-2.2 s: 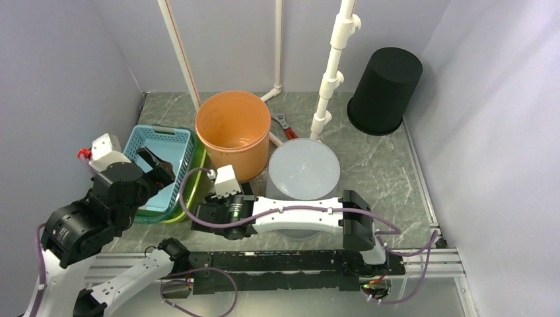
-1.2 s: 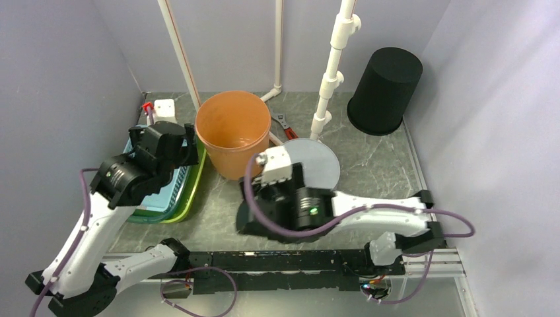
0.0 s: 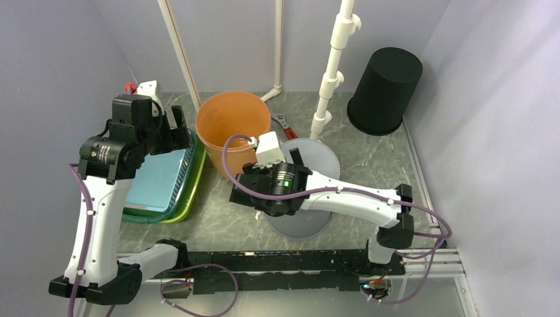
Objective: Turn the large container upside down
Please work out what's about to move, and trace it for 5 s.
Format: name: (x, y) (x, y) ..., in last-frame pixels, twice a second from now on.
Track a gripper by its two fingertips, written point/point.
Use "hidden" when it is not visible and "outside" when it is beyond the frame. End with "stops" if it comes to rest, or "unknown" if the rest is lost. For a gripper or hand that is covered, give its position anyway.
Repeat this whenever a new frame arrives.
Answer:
grey bucket: (301, 187) (319, 187) (338, 187) (356, 187) (362, 178) (366, 169) (369, 162) (369, 159) (360, 148) (349, 136) (348, 132)
robot's left gripper: (159, 142)/(190, 136) (161, 144)/(192, 138) (163, 144)/(193, 139) (164, 144)/(194, 138) (167, 145)/(196, 139) (169, 144)/(198, 138) (171, 146)/(199, 140) stops
robot's right gripper: (269, 178)/(299, 169) (310, 171)/(342, 169) (338, 165)/(370, 172) (331, 182)/(359, 184) (334, 200)/(363, 201) (344, 180)/(375, 188) (355, 164)/(383, 175) (368, 152)/(398, 165) (369, 150)/(397, 162) (347, 125)/(372, 134) (372, 134)/(397, 148)

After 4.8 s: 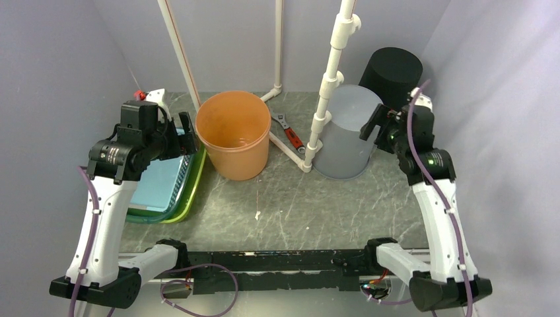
grey bucket: (348, 132) (347, 128) (343, 120) (331, 106) (325, 93) stops
robot's left gripper: (171, 149)/(199, 143) (171, 149)/(200, 143) (171, 149)/(200, 143) (172, 150)/(201, 144) (172, 154)/(201, 148) (177, 158)/(204, 152) (179, 158)/(206, 151) (183, 151)/(209, 143) (184, 142)/(208, 132) (189, 146)/(204, 141) (193, 150)/(199, 148)
robot's right gripper: (364, 129)/(390, 140) (365, 143)/(384, 158) (345, 130)/(361, 141) (330, 117)/(345, 125) (324, 108)/(338, 115) (335, 116)/(352, 124) (350, 151)/(365, 165) (330, 185)/(341, 192) (326, 193)/(336, 196) (327, 190)/(336, 191) (329, 185)/(339, 186)

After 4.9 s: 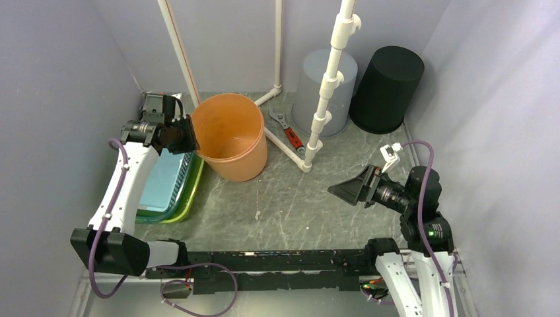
orange bucket: (229, 137) (239, 163) (250, 173) (253, 182) (259, 193) (256, 194) (254, 194) (251, 192) (254, 192) (263, 197) (272, 195)
robot's left gripper: (192, 149)/(199, 147) (201, 152)/(202, 152) (210, 162)/(212, 162) (217, 166)/(219, 166) (223, 173)/(225, 173) (221, 172)/(223, 172) (221, 168)/(222, 168) (219, 165)/(226, 165) (221, 164)/(238, 163) (218, 165)/(238, 164) (223, 179)/(234, 179)
robot's right gripper: (329, 186)/(339, 187) (317, 188)/(328, 188) (259, 205)/(279, 197) (285, 184)/(303, 188) (286, 175)/(301, 180) (289, 180)/(296, 182) (282, 183)/(290, 183) (284, 185)/(291, 186) (293, 186)/(298, 187) (303, 184)/(308, 185) (312, 183)/(316, 184)

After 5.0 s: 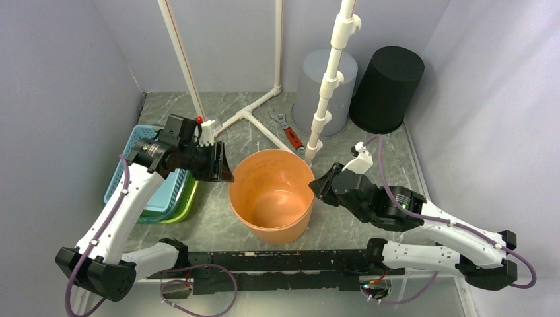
orange bucket: (272, 195) (276, 188) (297, 185) (305, 189) (298, 188) (290, 189) (289, 191) (292, 194) (294, 194) stops
robot's left gripper: (223, 179)/(234, 179) (223, 169)/(244, 168) (211, 163)/(234, 162) (210, 164)/(233, 162) (207, 165)/(231, 163) (200, 167)/(225, 162) (191, 180)/(216, 176) (197, 185)/(220, 182) (221, 182)/(239, 182) (232, 185)/(248, 185) (237, 188)/(255, 189)
robot's right gripper: (312, 183)/(316, 184) (316, 172)/(320, 173) (336, 166)/(341, 166) (331, 167)/(336, 167) (309, 160)/(314, 159) (283, 151)/(289, 151) (262, 145)/(267, 145) (261, 153)/(265, 153) (261, 153)/(265, 153) (262, 157)/(264, 157) (259, 144)/(267, 144)

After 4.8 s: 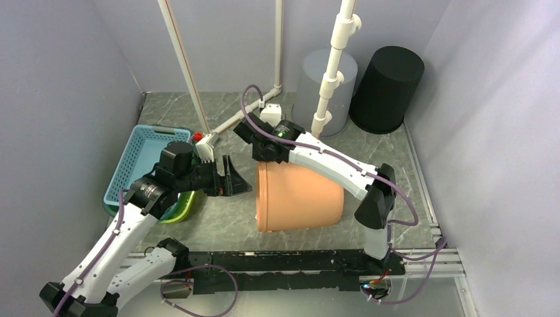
orange bucket: (298, 194) (297, 191) (297, 188) (297, 188) (297, 188) (297, 188) (297, 188) (296, 188) (293, 189) (289, 190) (282, 190)
robot's left gripper: (235, 187)/(251, 187) (246, 189)/(265, 192) (246, 183)/(264, 186) (242, 173)/(264, 177) (235, 161)/(260, 163) (242, 163)/(263, 165) (248, 167)/(262, 169) (251, 172)/(266, 172) (255, 171)/(262, 171) (253, 173)/(259, 173) (245, 171)/(251, 171)
robot's right gripper: (262, 153)/(266, 153) (262, 146)/(271, 145) (284, 169)/(299, 167) (326, 175)/(352, 179) (334, 168)/(360, 179) (326, 171)/(344, 182) (326, 167)/(342, 179) (324, 170)/(338, 180) (325, 170)/(335, 179) (323, 169)/(332, 179) (314, 170)/(325, 177)

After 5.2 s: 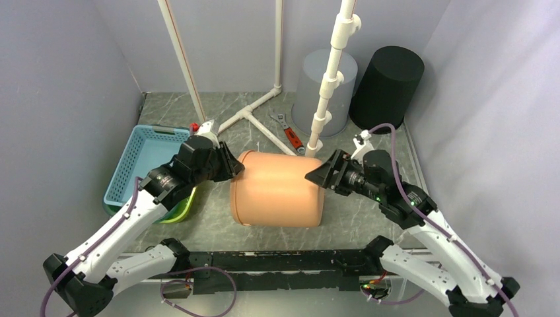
orange bucket: (277, 190) (270, 208) (293, 223) (316, 216) (315, 195) (313, 188) (307, 188) (302, 186) stops
robot's left gripper: (239, 169)/(245, 168) (228, 179)/(233, 177) (234, 183)/(239, 180) (231, 170)/(247, 166) (250, 185)/(269, 187) (266, 172)/(282, 175) (272, 178)/(279, 179) (265, 183)/(270, 184) (263, 205)/(267, 205) (261, 194)/(265, 194) (223, 191)/(243, 186)
robot's right gripper: (305, 175)/(319, 180) (286, 168)/(303, 171) (248, 176)/(267, 175) (297, 158)/(323, 163) (340, 175)/(366, 188) (337, 170)/(358, 185) (332, 171)/(350, 185) (329, 172)/(343, 183) (323, 152)/(334, 158) (272, 173)/(292, 175) (259, 165)/(288, 160)

